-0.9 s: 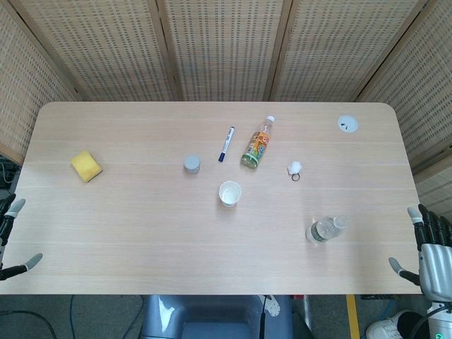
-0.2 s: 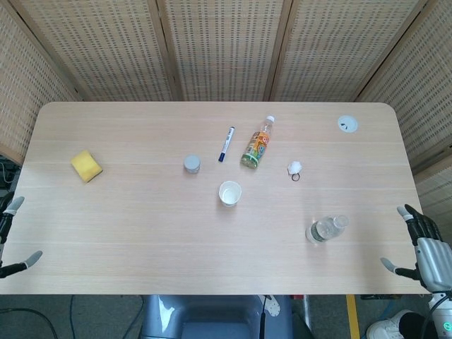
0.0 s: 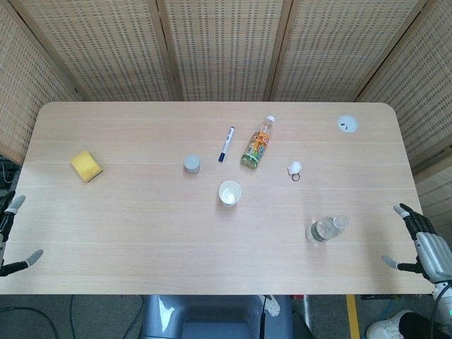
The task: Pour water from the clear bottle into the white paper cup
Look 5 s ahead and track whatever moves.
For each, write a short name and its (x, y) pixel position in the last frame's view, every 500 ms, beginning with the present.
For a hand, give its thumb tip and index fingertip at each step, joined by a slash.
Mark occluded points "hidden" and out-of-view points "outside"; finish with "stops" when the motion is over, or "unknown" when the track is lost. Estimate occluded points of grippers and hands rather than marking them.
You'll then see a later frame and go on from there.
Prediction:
clear plastic water bottle: (326, 229) (326, 229) (326, 229) (321, 230) (318, 221) (311, 208) (293, 193) (281, 185) (280, 183) (280, 181) (282, 180)
left robot hand: (42, 251)/(24, 196) (44, 253)/(30, 199) (44, 251)/(28, 197) (41, 249)/(25, 195) (41, 249)/(25, 194) (40, 248)/(23, 194) (39, 246)/(21, 191) (37, 245)/(19, 189) (36, 244)/(17, 189) stops
right robot hand: (383, 256)/(395, 207) (345, 251)/(348, 205) (321, 249)/(323, 205) (311, 242)/(316, 198) (307, 232)/(308, 208) (299, 217)/(304, 197) (291, 203)/(292, 179) (283, 194)/(280, 170) (281, 191)/(276, 168) (281, 189)/(277, 166) (282, 187)/(279, 164)

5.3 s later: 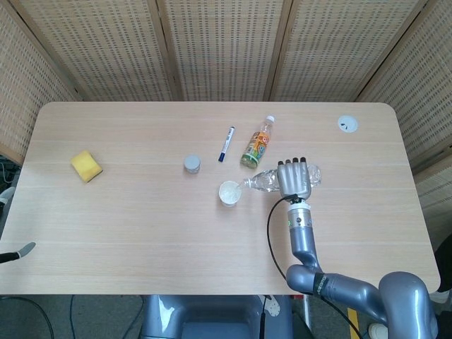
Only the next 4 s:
clear plastic water bottle: (284, 179) (282, 179) (284, 180) (289, 189) (286, 197) stops
left robot hand: (34, 244)/(14, 188) (34, 244)/(15, 188) (37, 245)/(18, 189) (40, 246)/(24, 191) (42, 246)/(27, 191) (42, 246)/(28, 191) (43, 248)/(29, 193) (42, 249)/(28, 195) (41, 250)/(26, 196)
right robot hand: (283, 186)/(280, 163) (281, 188)/(280, 164) (275, 191)/(284, 165) (275, 196)/(288, 177) (273, 201)/(278, 187) (271, 206)/(282, 178) (278, 210)/(292, 170) (296, 220)/(303, 176) (321, 228)/(323, 182)

